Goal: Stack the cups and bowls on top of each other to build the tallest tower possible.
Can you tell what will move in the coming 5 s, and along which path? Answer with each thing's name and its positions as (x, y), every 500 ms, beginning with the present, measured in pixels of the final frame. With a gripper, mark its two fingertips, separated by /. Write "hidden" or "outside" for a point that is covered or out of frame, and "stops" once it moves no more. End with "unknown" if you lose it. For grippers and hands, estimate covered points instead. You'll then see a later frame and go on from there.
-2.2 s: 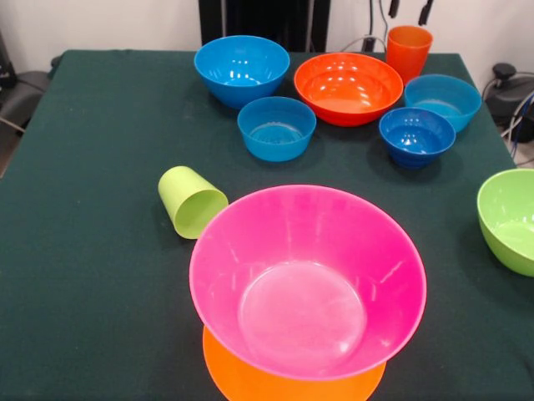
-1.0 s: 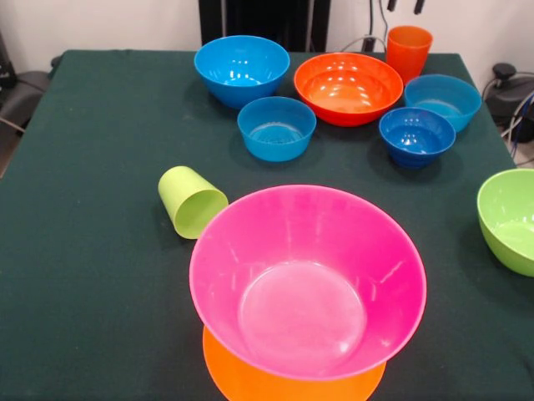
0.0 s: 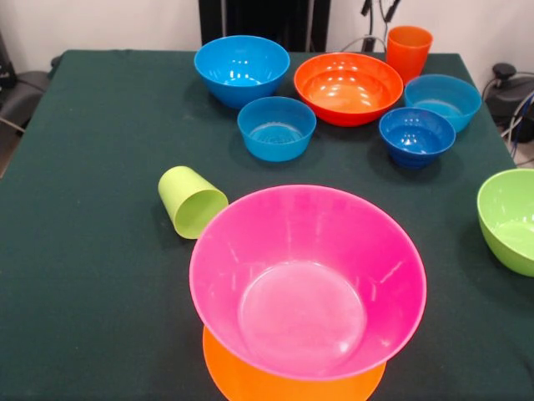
gripper: (386, 20)/(369, 15) (402, 30)/(385, 25) (412, 34)/(395, 30) (418, 34)/(401, 30) (431, 26)/(413, 24) (450, 14)/(431, 12) (454, 12)/(435, 11) (446, 13)/(426, 11) (438, 1)/outside outside (408, 7)/(389, 2)

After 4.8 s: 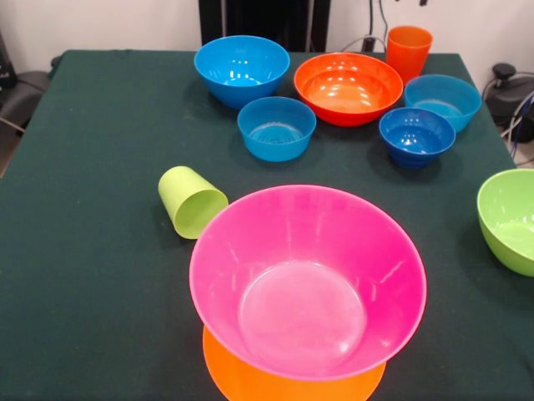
gripper: (424, 2)/outside (395, 11)/(377, 5) (387, 15)/(368, 8) (391, 14)/(373, 8) (402, 11)/(382, 7) (413, 14)/(393, 11) (422, 22)/(402, 19) (428, 32)/(407, 31) (427, 37)/(405, 35) (431, 35)/(410, 34) (463, 18)/(439, 19)

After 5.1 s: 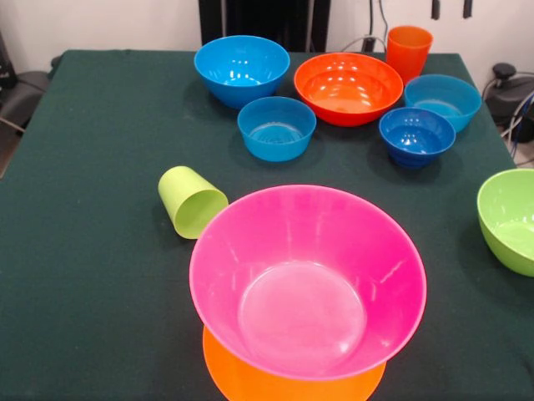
gripper: (465, 16)/(441, 17) (470, 10)/(446, 11) (459, 8)/(435, 8) (456, 6)/(431, 4) (449, 5)/(425, 3) (437, 13)/(413, 10) (422, 27)/(399, 23) (412, 37)/(390, 32) (409, 40)/(387, 35) (414, 37)/(392, 33) (442, 24)/(418, 22)

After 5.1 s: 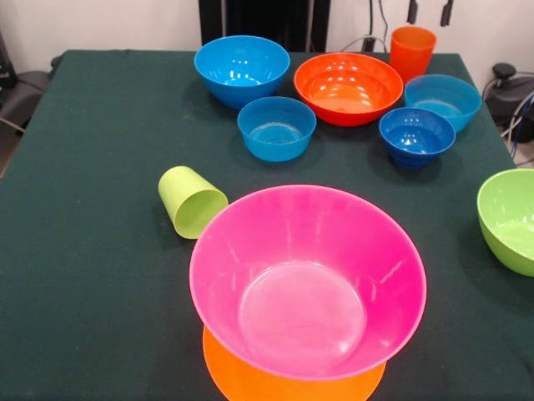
gripper: (444, 23)/(419, 21) (455, 15)/(429, 14) (463, 4)/(436, 4) (464, 1)/outside (451, 9)/(425, 7) (436, 21)/(411, 17) (432, 26)/(407, 23) (428, 30)/(403, 26) (427, 33)/(402, 29) (427, 41)/(403, 37) (412, 50)/(388, 45)

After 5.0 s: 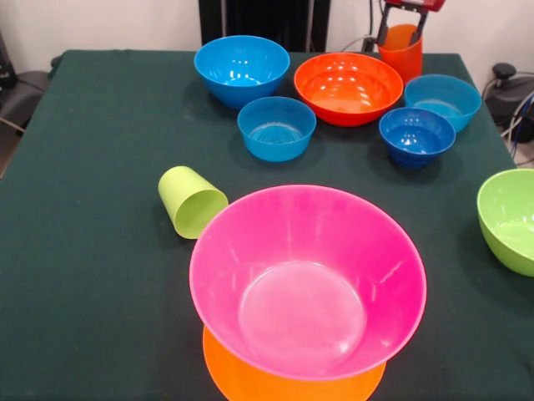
orange plastic cup: (400, 53) (400, 53) (400, 54) (404, 54) (410, 55) stops
gripper: (411, 50)/(387, 45) (410, 52)/(386, 46) (410, 52)/(386, 47) (411, 53)/(387, 48) (427, 46)/(402, 42) (448, 37)/(420, 35) (451, 35)/(423, 33) (447, 38)/(419, 36) (434, 49)/(408, 46) (426, 57)/(401, 53) (426, 58)/(401, 55)

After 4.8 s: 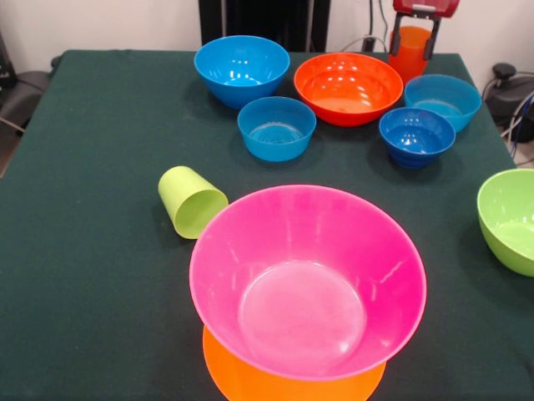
orange plastic cup: (410, 55) (415, 55) (416, 56) (416, 56) (416, 56) (416, 56) (416, 56) (416, 56) (417, 59) stops
gripper: (425, 58)/(401, 54) (440, 55)/(415, 53) (472, 36)/(445, 35) (485, 30)/(458, 29) (481, 29)/(455, 27) (454, 26)/(430, 21) (445, 29)/(423, 23) (446, 30)/(423, 24) (454, 37)/(430, 32) (461, 41)/(437, 38) (464, 44)/(440, 41)

